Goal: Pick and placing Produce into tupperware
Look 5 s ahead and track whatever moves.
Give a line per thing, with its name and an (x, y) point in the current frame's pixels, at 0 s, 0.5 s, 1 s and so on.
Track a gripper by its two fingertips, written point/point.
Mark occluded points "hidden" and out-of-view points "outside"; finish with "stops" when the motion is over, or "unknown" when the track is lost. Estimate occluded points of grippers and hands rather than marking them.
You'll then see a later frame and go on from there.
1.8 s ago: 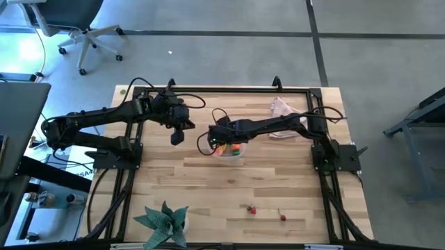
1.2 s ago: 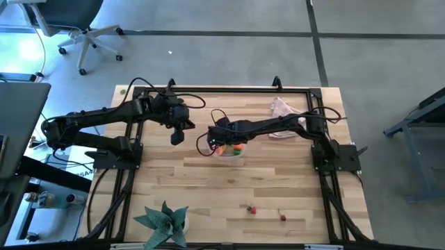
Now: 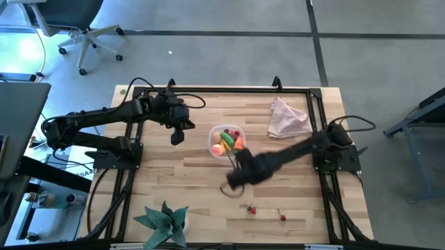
robot's right gripper: (240, 171)/(249, 167) (248, 203)/(255, 196) (252, 219)/(258, 211) (254, 218)/(259, 210) (252, 216)/(257, 208) (250, 214)/(256, 206) (249, 213)/(255, 205) (248, 212)/(252, 206) (248, 212)/(252, 206) (248, 211)/(251, 205) (238, 185)/(242, 179)

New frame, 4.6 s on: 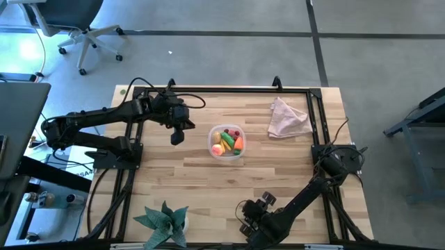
robot's right gripper: (247, 210)/(251, 204) (234, 175)/(238, 169) (219, 143)/(223, 137) (225, 145)/(229, 140) (227, 145)/(230, 141) (226, 146)/(229, 142) (226, 147)/(229, 143) (226, 147)/(229, 143) (225, 147)/(229, 141) (223, 149)/(226, 143) (246, 170)/(252, 165)

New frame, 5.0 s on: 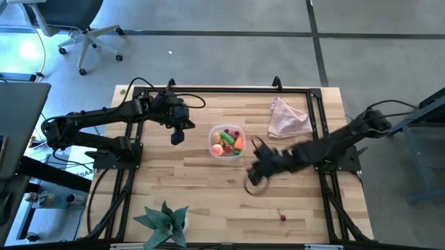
robot's right gripper: (246, 170)/(252, 165) (275, 209)/(281, 206) (281, 219)/(287, 214) (280, 221)/(286, 216) (280, 221)/(286, 216) (281, 222)/(286, 218) (280, 223)/(286, 219) (279, 221)/(284, 218) (279, 221)/(283, 217) stops

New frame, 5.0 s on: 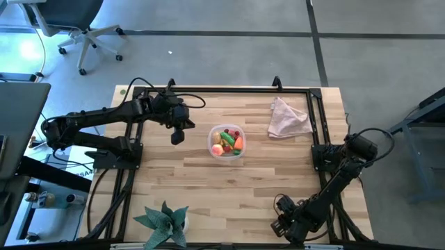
robot's right gripper: (277, 219)/(280, 217) (269, 211)/(272, 208) (240, 169)/(242, 166) (233, 137)/(235, 135) (233, 139)/(235, 137) (231, 141)/(234, 138) (229, 139)/(234, 135) (242, 150)/(247, 142) (250, 174)/(252, 171) (228, 153)/(228, 153) (247, 129)/(247, 129)

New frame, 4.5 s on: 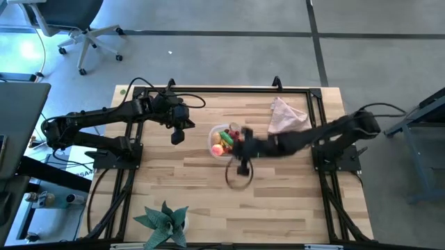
robot's left gripper: (195, 125)/(195, 126) (195, 125)/(195, 126) (195, 125)/(195, 126) (195, 125)/(195, 126) (195, 125)/(195, 126) (195, 125)/(195, 126) (195, 125)/(195, 126) (195, 125)/(195, 126) (199, 121)/(199, 121) (207, 107)/(207, 108) (218, 136)/(218, 136)
robot's right gripper: (228, 153)/(228, 153) (247, 129)/(247, 129) (284, 125)/(284, 125) (295, 124)/(295, 123) (288, 131)/(288, 131) (282, 136)/(282, 136) stops

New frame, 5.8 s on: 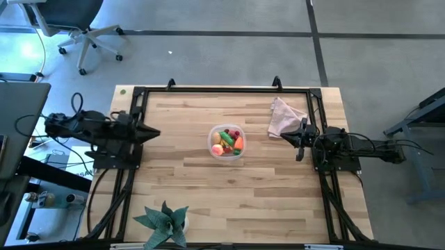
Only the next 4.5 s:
robot's left gripper: (163, 133)/(163, 133) (152, 134)/(152, 134) (166, 147)/(165, 147) (172, 152)/(172, 153) (175, 142)/(175, 143) stops

